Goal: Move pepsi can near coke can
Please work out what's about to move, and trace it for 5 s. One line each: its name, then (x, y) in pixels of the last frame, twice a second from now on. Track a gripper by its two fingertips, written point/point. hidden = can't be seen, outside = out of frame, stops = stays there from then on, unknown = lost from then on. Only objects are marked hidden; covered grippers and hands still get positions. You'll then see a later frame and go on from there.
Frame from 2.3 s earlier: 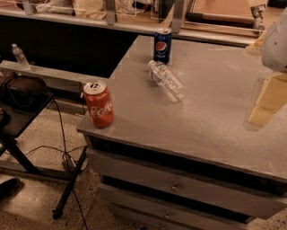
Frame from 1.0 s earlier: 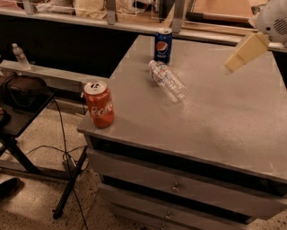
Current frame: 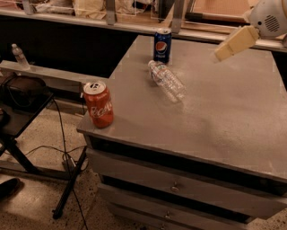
robot gripper: (213, 59)/(245, 16) (188, 42)/(222, 10) (175, 31)/(211, 4) (172, 35)/(211, 8) (167, 39)/(209, 14) (163, 43)/(203, 19) (159, 46)/(198, 22) (156, 46)/(194, 23) (152, 46)/(189, 24) (150, 46)/(186, 26) (148, 47)/(183, 29)

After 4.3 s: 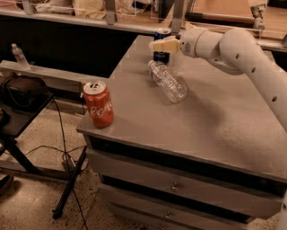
blue pepsi can: (162, 46) (162, 46) (162, 46) (162, 46) (162, 43) (162, 39) (162, 34) (164, 21) (167, 14) (169, 25) (169, 24)
robot gripper: (151, 46)/(187, 25) (149, 47)/(184, 28) (149, 46)/(178, 31) (152, 45)/(168, 35) (153, 41)/(165, 33) (153, 37)/(166, 29) (153, 32)/(166, 24) (153, 18)/(167, 11) (157, 10)/(170, 3) (158, 21)/(172, 13) (158, 21)/(171, 13)

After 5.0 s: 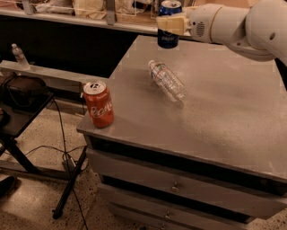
blue pepsi can: (169, 24) (170, 30) (167, 48) (166, 54) (163, 61) (158, 68) (151, 72) (136, 85) (129, 93) (126, 99) (125, 102)
robot gripper: (158, 21)/(171, 13) (159, 28)/(173, 17) (157, 47)/(171, 32) (156, 53)/(169, 38) (153, 62)/(167, 43) (149, 71)/(162, 49) (140, 75)/(155, 54) (125, 89)/(139, 67) (118, 98)/(133, 74) (115, 104)/(129, 80) (114, 108)/(127, 83)

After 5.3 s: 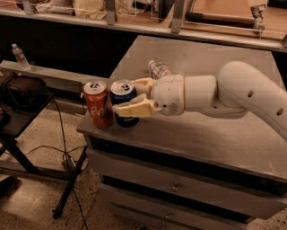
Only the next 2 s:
robot gripper: (114, 109)/(127, 84) (115, 118)/(131, 81) (125, 120)/(145, 77) (139, 119)/(165, 74) (154, 118)/(184, 70)

